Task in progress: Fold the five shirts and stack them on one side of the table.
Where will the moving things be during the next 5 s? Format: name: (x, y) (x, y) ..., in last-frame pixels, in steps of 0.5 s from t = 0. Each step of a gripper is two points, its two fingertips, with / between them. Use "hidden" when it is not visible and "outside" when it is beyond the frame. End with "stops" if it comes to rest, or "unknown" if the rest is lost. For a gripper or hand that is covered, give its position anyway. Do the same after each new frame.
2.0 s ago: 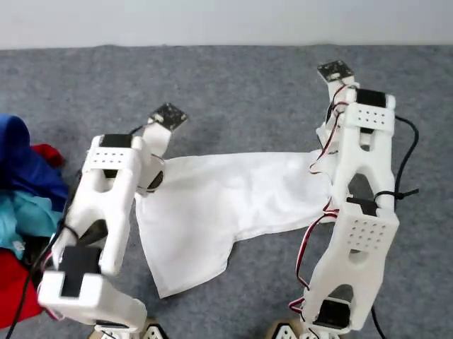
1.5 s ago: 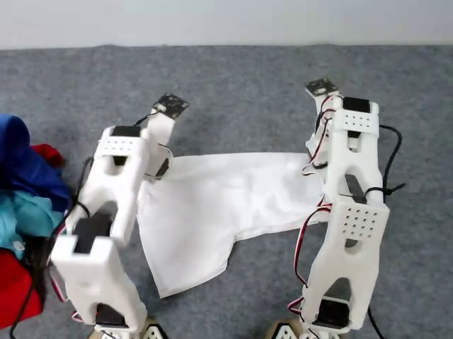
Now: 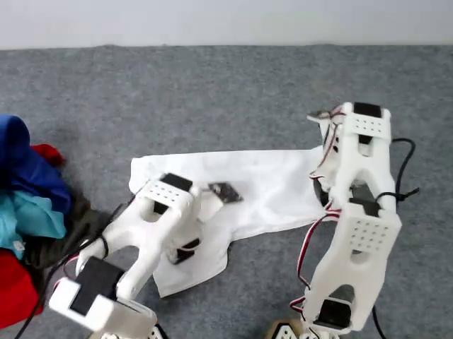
left gripper: (174, 245)/(176, 249) (168, 252)/(170, 256) (163, 237)/(166, 240) (70, 240)/(74, 241) (36, 254)/(41, 256) (25, 255)/(30, 256) stops
right gripper: (331, 206)/(335, 204) (344, 215)/(348, 213) (347, 194)/(351, 192) (290, 209)/(293, 206) (228, 250)/(229, 241) (204, 267)/(205, 250) (203, 270)/(204, 249) (205, 272)/(207, 248) (202, 274)/(204, 251) (186, 284)/(186, 267) (181, 277)/(181, 273)

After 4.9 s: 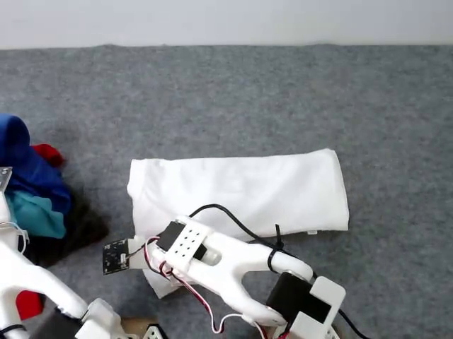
white shirt: (229, 209) (228, 209) (231, 203) (237, 197) stops
left gripper: (23, 254)/(28, 256) (19, 252)/(24, 253) (18, 251)/(23, 252) (18, 251)/(23, 252) (23, 247)/(28, 249) (29, 240)/(34, 242) (35, 233)/(40, 234) (47, 233)/(51, 235) (51, 238)/(56, 239) stops
right gripper: (182, 280)/(182, 276) (176, 263)/(177, 258) (175, 234)/(176, 230) (191, 199)/(193, 195) (198, 189)/(201, 185) (192, 189)/(195, 185) (186, 189)/(189, 184) (200, 177)/(203, 174) (225, 173)/(229, 170) (293, 188)/(304, 185) (311, 195)/(331, 191)

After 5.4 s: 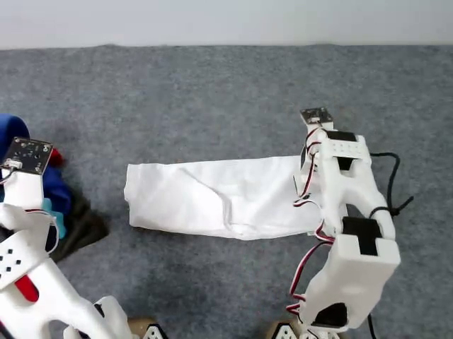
white shirt: (237, 197) (237, 198) (273, 196) (281, 197) (258, 197) (229, 196) (228, 196) (228, 197) (227, 198) stops
right gripper: (314, 198)/(340, 194) (318, 195)/(326, 193) (360, 194)/(365, 194) (353, 190)/(358, 188) (293, 183)/(297, 181) (222, 177)/(226, 174) (197, 185)/(200, 182) (210, 195)/(215, 190) (214, 205)/(219, 200) (193, 209)/(197, 205) (191, 193)/(195, 189)

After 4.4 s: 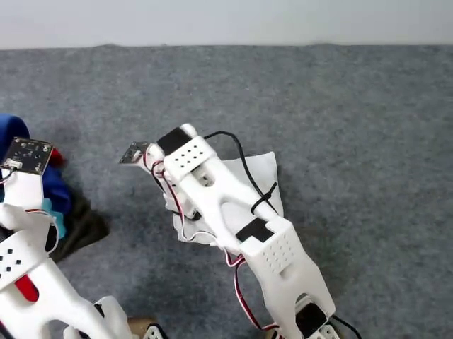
right gripper: (194, 213)/(197, 208) (192, 196)/(195, 192) (190, 179)/(193, 176) (198, 164)/(202, 161) (222, 152)/(226, 149) (241, 156)/(245, 153) (219, 163)/(222, 160) (193, 174)/(197, 171) (191, 168)/(194, 165) (216, 161)/(221, 157) (255, 202)/(269, 195)

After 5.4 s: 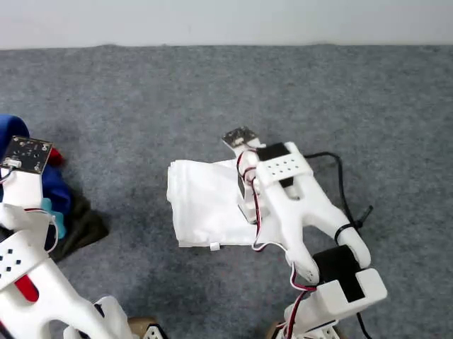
white shirt: (225, 201) (226, 201) (245, 206) (259, 194) (267, 175) (269, 176) (269, 176) (269, 176) (270, 177) (292, 180) (378, 186)
right gripper: (253, 217)/(280, 206) (255, 222)/(262, 218) (287, 213)/(291, 209) (304, 187)/(307, 182) (308, 159)/(314, 155) (294, 164)/(319, 164) (276, 160)/(307, 173) (272, 175)/(294, 184) (278, 178)/(286, 181) (304, 178)/(309, 180) (390, 181)/(395, 182)

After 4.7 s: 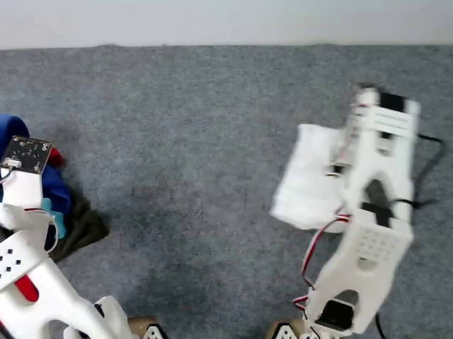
white shirt: (331, 180) (409, 191) stops
royal blue shirt: (21, 166) (21, 166) (21, 166) (21, 166) (21, 166) (21, 166) (21, 166) (21, 166) (21, 166) (70, 156) (120, 147)
left gripper: (52, 239)/(57, 240) (52, 239)/(57, 240) (52, 239)/(57, 240) (52, 239)/(57, 240) (52, 239)/(57, 240) (52, 239)/(57, 240) (50, 225)/(56, 227) outside outside outside (113, 107)/(121, 110)
right gripper: (343, 175)/(348, 176) (421, 185)/(426, 186) (420, 186)/(428, 188) (392, 201)/(399, 201) (403, 209)/(408, 210) (437, 225)/(442, 226) (441, 214)/(446, 215) (395, 223)/(400, 224) (348, 232)/(353, 233) stops

